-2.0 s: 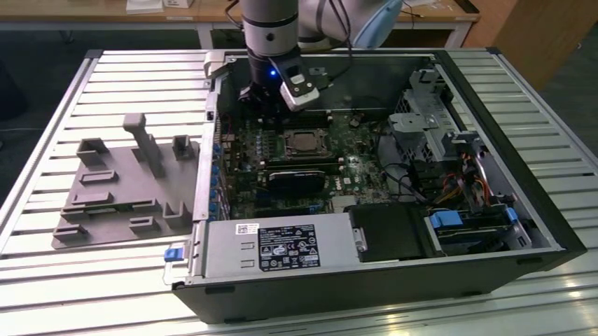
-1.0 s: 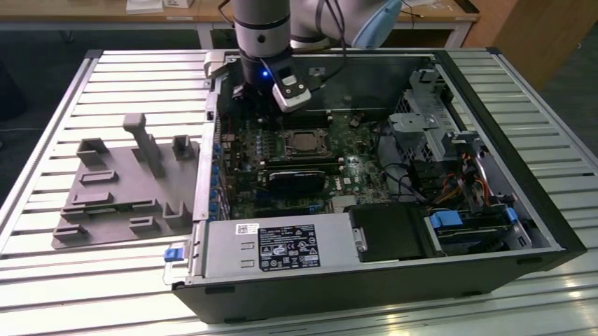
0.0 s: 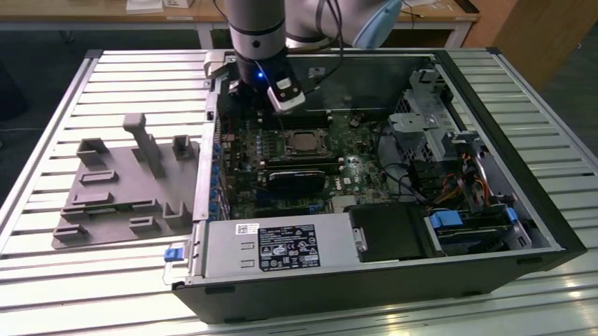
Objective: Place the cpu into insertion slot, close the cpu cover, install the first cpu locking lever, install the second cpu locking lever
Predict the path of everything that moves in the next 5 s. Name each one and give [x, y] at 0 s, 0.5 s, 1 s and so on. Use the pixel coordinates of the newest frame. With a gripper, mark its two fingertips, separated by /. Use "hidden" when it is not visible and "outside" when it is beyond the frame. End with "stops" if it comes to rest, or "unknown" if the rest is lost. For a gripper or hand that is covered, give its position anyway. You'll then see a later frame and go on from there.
metal CPU locking lever: [280, 119] [280, 119] [281, 119] [283, 119] [286, 118] [289, 118] [296, 121] [300, 123] stops
gripper: [271, 125]/[271, 125] [270, 123]/[270, 123] [271, 123]/[271, 123] [275, 123]/[274, 123] [279, 123]/[279, 123] [284, 123]/[284, 123] [288, 123]/[288, 123] [288, 123]/[288, 123] [291, 123]/[291, 123] [296, 123]/[296, 123] [299, 123]/[299, 123]

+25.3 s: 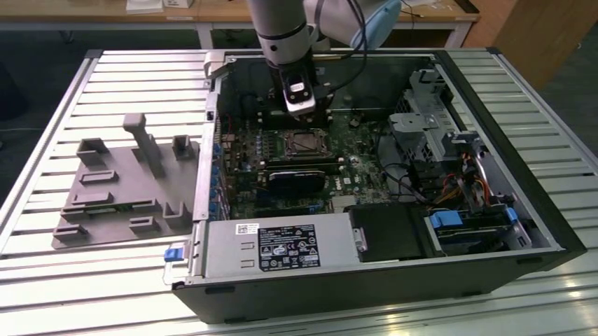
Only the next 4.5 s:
gripper: [307, 132]/[307, 132] [306, 135]/[306, 135] [306, 139]/[306, 139] [307, 143]/[307, 143] [307, 144]/[307, 144] [307, 144]/[307, 144] [307, 142]/[307, 142] [308, 139]/[308, 139] stops

